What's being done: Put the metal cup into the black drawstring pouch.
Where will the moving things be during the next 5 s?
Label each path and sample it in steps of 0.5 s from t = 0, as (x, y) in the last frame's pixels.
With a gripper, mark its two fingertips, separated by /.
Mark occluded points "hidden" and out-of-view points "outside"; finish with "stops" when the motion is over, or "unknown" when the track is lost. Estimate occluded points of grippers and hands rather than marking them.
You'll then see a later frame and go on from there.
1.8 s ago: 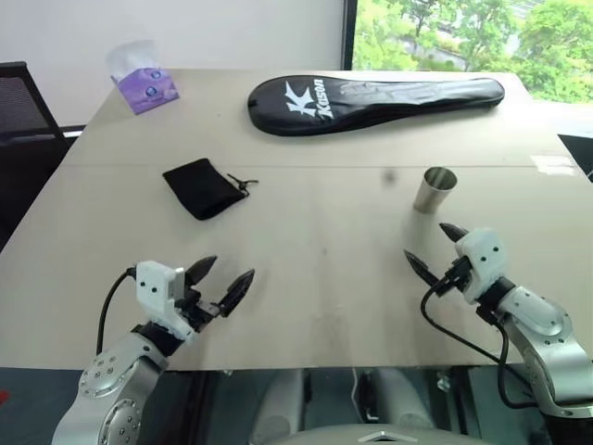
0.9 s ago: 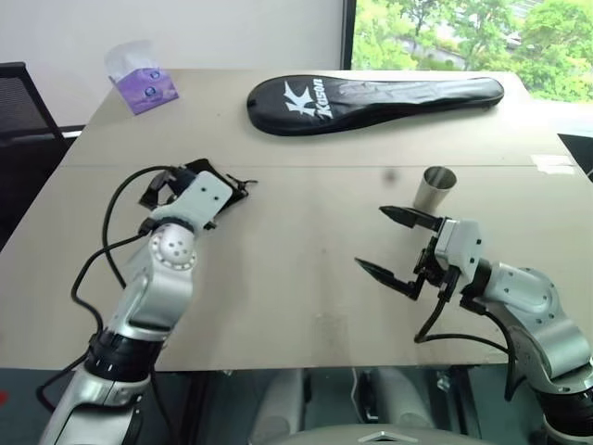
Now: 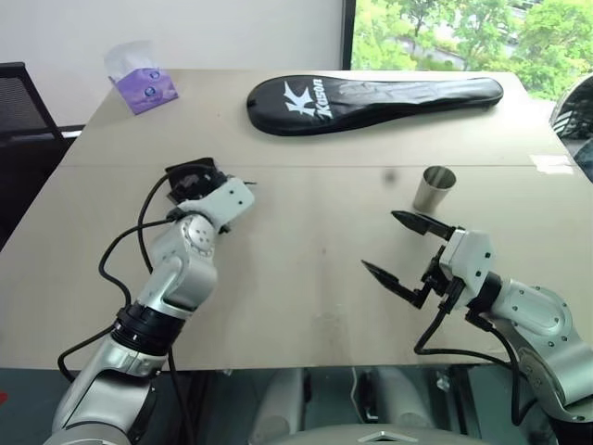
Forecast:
black drawstring pouch: (201, 188) (196, 186) (195, 186) (194, 186) (193, 185) (208, 186) (236, 189) (266, 195) (284, 201) (297, 210) (303, 208)
metal cup: (434, 189) (434, 189) (434, 189) (434, 189) (434, 189) (434, 189) (432, 189) (433, 186) (406, 197) (351, 224) (321, 236)
left gripper: (183, 181)/(204, 192) (180, 181)/(200, 192) (171, 181)/(194, 194) (163, 181)/(188, 195) (164, 180)/(188, 195) (188, 176)/(201, 184) (228, 180)/(234, 184) (266, 191)/(271, 195) (291, 199)/(293, 204) (307, 209)/(307, 214) (318, 213)/(318, 218)
right gripper: (361, 260)/(391, 212) (359, 260)/(389, 211) (359, 259)/(388, 211) (359, 259)/(388, 211) (358, 259)/(386, 210) (386, 212)/(423, 170) (416, 182)/(448, 157) (434, 183)/(446, 171) (415, 193)/(422, 184) (365, 220)/(372, 212) (332, 235)/(338, 227)

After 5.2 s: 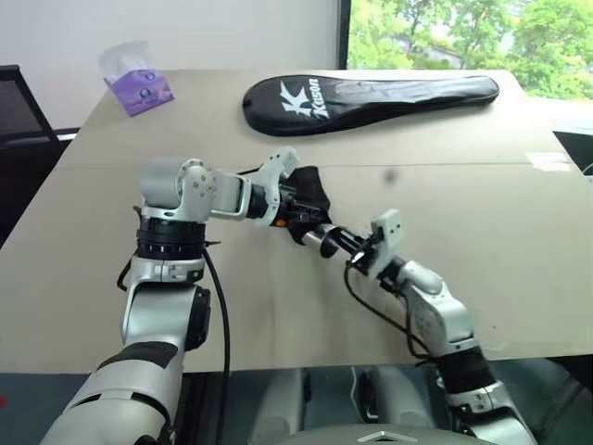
black drawstring pouch: (305, 204) (293, 204) (283, 209) (283, 211) (283, 213) (271, 208) (259, 201) (250, 206) (276, 215) (277, 212) (284, 205)
metal cup: (317, 235) (306, 227) hidden hidden hidden hidden hidden hidden hidden hidden hidden
left gripper: (322, 212)/(322, 218) (314, 213)/(314, 219) (307, 211)/(307, 217) (306, 206)/(306, 212) (306, 201)/(306, 208) (286, 190)/(287, 195) (271, 183)/(272, 188) (254, 187)/(255, 192) (257, 200)/(266, 212) (324, 165)/(339, 184) (337, 166)/(340, 172)
right gripper: (326, 235)/(332, 228) (309, 224)/(314, 217) (285, 211)/(291, 203) (286, 216)/(295, 206) (288, 221)/(298, 208) (293, 209)/(300, 198) (296, 201)/(301, 197) (293, 197)/(296, 194) (334, 172)/(337, 167) (335, 128)/(340, 123) (343, 131)/(347, 126)

